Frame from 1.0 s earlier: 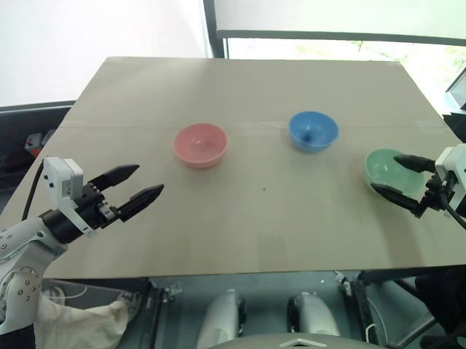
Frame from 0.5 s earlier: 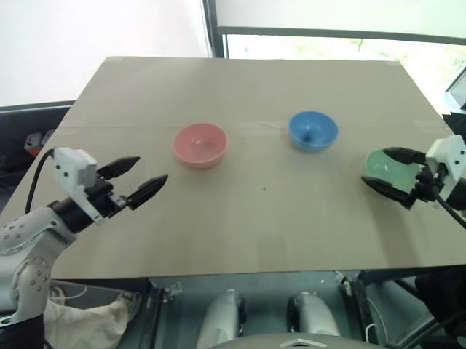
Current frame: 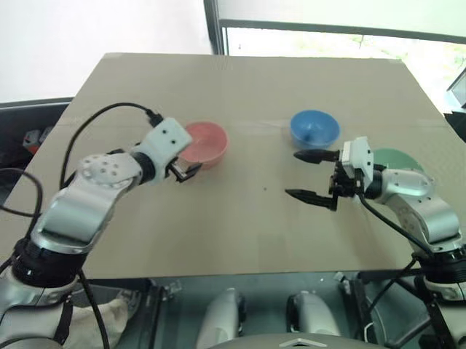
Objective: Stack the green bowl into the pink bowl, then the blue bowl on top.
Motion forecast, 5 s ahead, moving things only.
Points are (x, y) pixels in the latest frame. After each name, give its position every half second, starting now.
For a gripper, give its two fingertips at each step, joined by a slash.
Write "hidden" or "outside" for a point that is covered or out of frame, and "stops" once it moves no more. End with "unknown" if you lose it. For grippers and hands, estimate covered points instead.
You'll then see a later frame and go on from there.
pink bowl: (200, 145) (193, 138) (234, 159) (275, 179) stops
green bowl: (394, 172) (394, 172) (394, 172) (394, 172) (394, 172) (398, 164) (316, 156) (279, 172) (274, 177) stops
blue bowl: (314, 131) (314, 131) (314, 131) (314, 131) (314, 131) (314, 131) (314, 131) (314, 131) (311, 136) (304, 148) (297, 160)
left gripper: (181, 144)/(202, 164) (198, 143)/(211, 158) (236, 169)/(241, 183) (268, 186)/(266, 208) (237, 151)/(247, 185) (210, 156)/(223, 190) (203, 157)/(219, 188) (199, 158)/(216, 187) (194, 160)/(212, 189) (190, 157)/(210, 185) (187, 155)/(208, 181)
right gripper: (293, 154)/(285, 190) (291, 152)/(280, 187) (335, 164)/(316, 195) (371, 171)/(345, 198) (381, 163)/(355, 180) (379, 168)/(369, 178) (310, 171)/(299, 181) (284, 151)/(276, 171) (299, 117)/(285, 148) (297, 145)/(284, 168) (296, 172)/(284, 188)

